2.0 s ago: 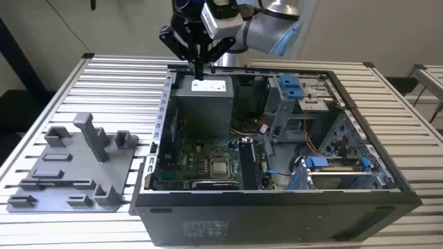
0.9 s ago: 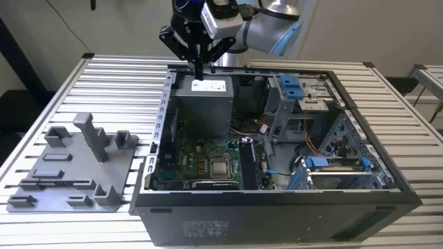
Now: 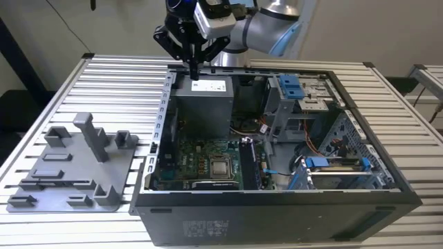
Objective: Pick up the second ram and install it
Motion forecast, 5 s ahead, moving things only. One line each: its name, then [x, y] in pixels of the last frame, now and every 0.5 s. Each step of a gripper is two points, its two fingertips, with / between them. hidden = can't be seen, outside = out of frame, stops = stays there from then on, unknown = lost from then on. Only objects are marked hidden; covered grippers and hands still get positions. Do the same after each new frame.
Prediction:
gripper: [194, 76]/[194, 76] [190, 76]/[189, 76] [184, 76]/[184, 76] [174, 76]/[174, 76] [163, 76]/[163, 76] [154, 77]/[153, 77] [143, 77]/[142, 77] [132, 77]/[132, 77] [123, 77]/[123, 77] [116, 77]/[116, 77] [111, 77]/[110, 77]

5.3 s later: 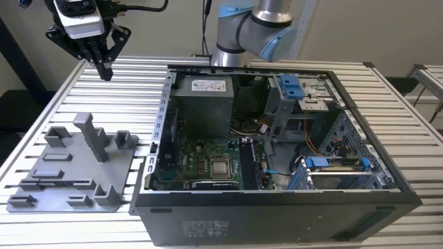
gripper: [107, 77]/[107, 77] [101, 77]/[101, 77] [94, 77]/[93, 77] [85, 77]/[85, 77] [74, 77]/[74, 77] [63, 77]/[63, 77] [53, 77]/[52, 77] [43, 77]/[42, 77] [41, 77]/[41, 77] [40, 78]/[40, 78] [38, 81]/[37, 81]

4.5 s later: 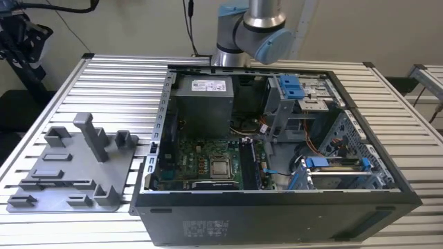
gripper: [40, 78]/[40, 78] [38, 81]/[37, 81] [34, 86]/[34, 86] [31, 91]/[30, 91] [27, 97]/[26, 97] [21, 104]/[21, 104] [15, 113]/[15, 113] [9, 120]/[8, 120] stops

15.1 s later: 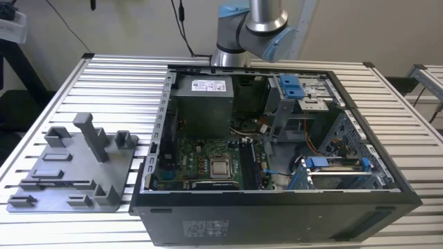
gripper: outside outside [2, 124]/[2, 124] [7, 123]/[7, 123] [9, 121]/[8, 121] [9, 121]/[9, 121] [9, 121]/[9, 121] [11, 118]/[6, 125] [14, 113]/[3, 129] [15, 110]/[0, 132] [16, 111]/[1, 132]

